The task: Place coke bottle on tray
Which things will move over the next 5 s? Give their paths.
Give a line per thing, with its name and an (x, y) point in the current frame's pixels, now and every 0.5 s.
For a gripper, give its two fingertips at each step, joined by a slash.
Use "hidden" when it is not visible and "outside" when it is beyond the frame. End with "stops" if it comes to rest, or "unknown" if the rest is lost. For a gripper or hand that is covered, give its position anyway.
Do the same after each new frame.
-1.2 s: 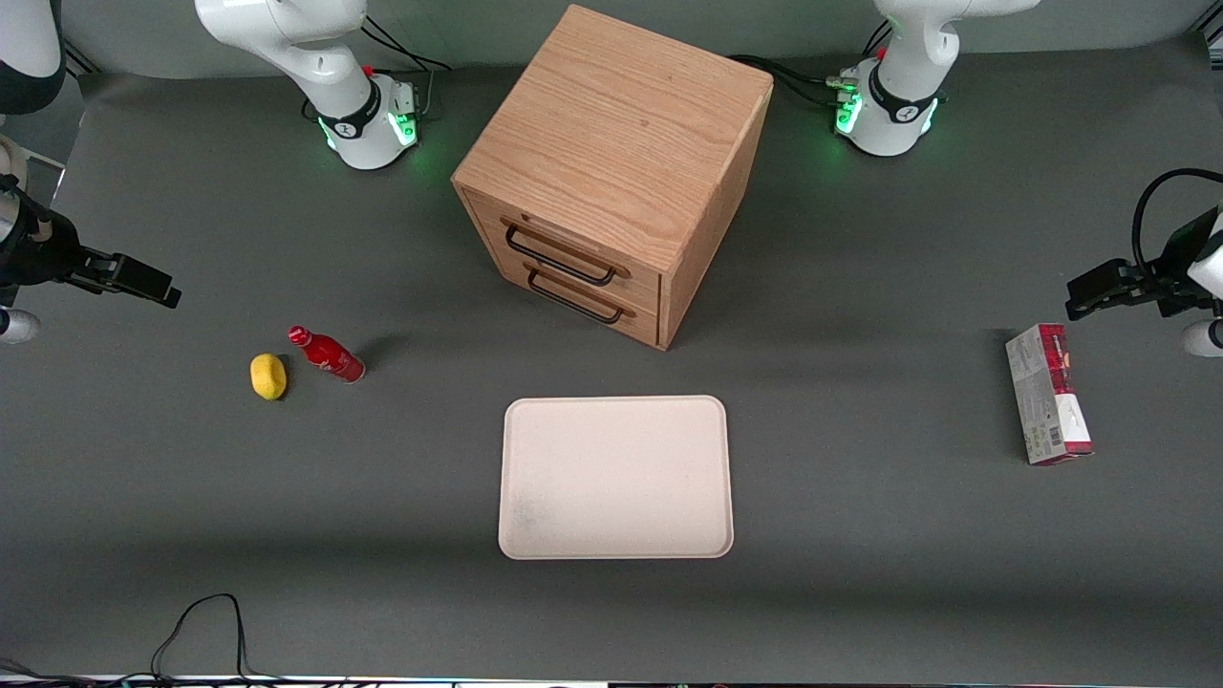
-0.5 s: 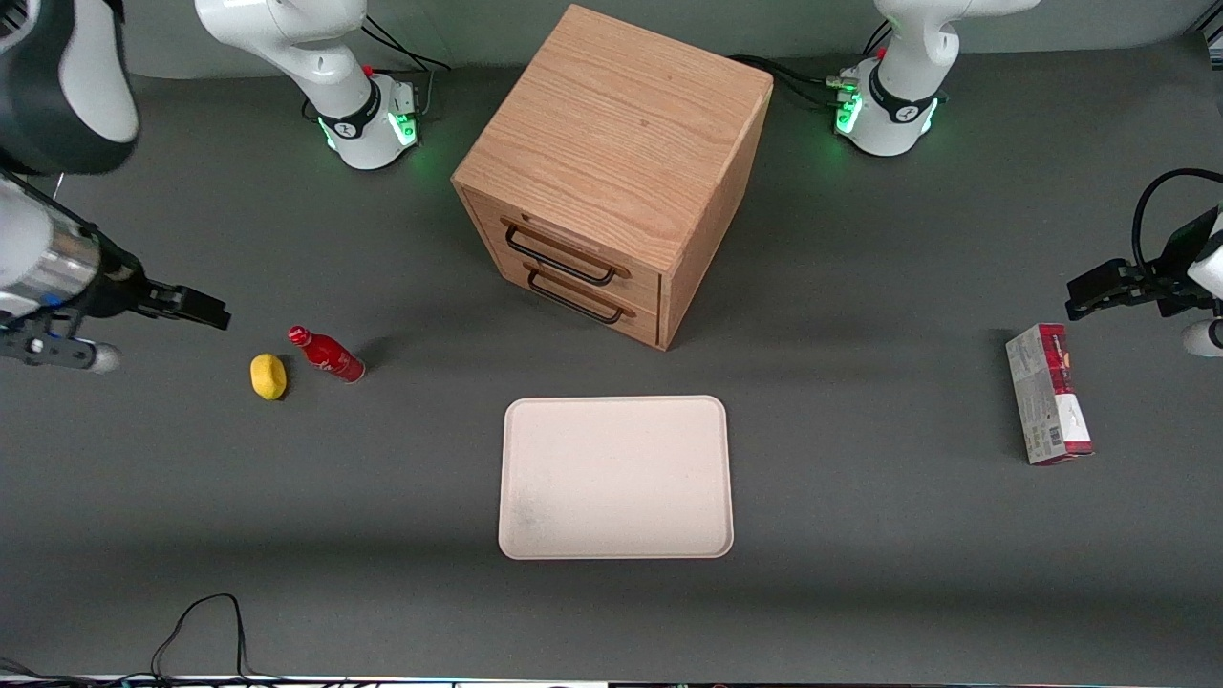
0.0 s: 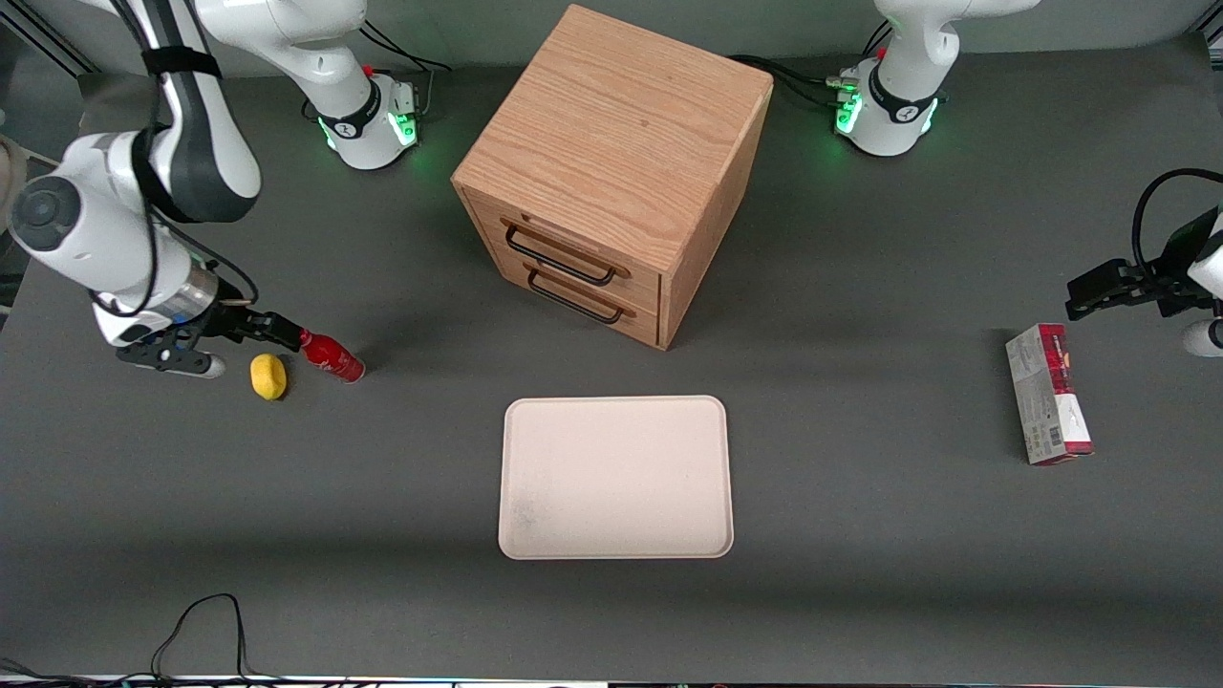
red coke bottle: (331, 355) (331, 355) (331, 355) (312, 354) (257, 348) (344, 385) (462, 431) (503, 468) (535, 500) (521, 508) (518, 505)
gripper: (244, 338)/(297, 346) (278, 339)/(327, 345) (296, 343)/(318, 346) (284, 343)/(301, 346) (206, 336)/(228, 338) (327, 372)/(350, 375) (427, 418)/(449, 421) (490, 475)/(510, 476) (509, 490)/(528, 491) (495, 496)/(523, 498) (468, 496)/(529, 499)

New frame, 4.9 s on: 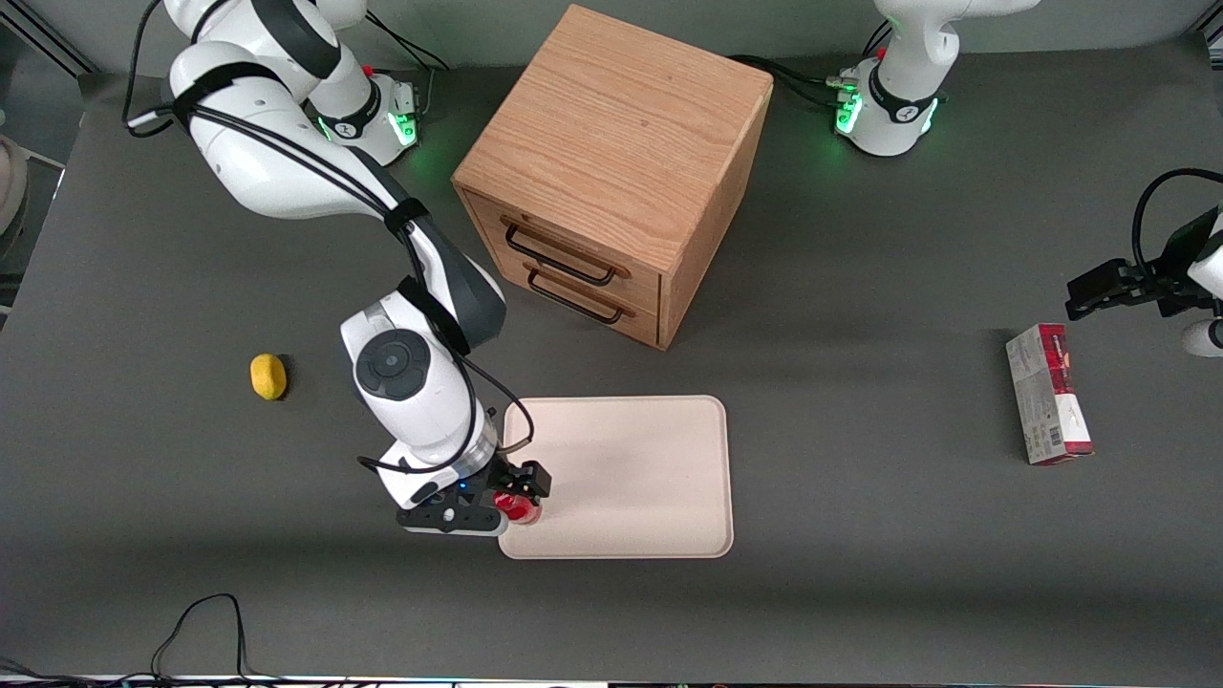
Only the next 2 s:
gripper: (477, 497)/(536, 500) (375, 444)/(441, 445) (154, 301)/(225, 306) (114, 254)/(180, 261) unknown

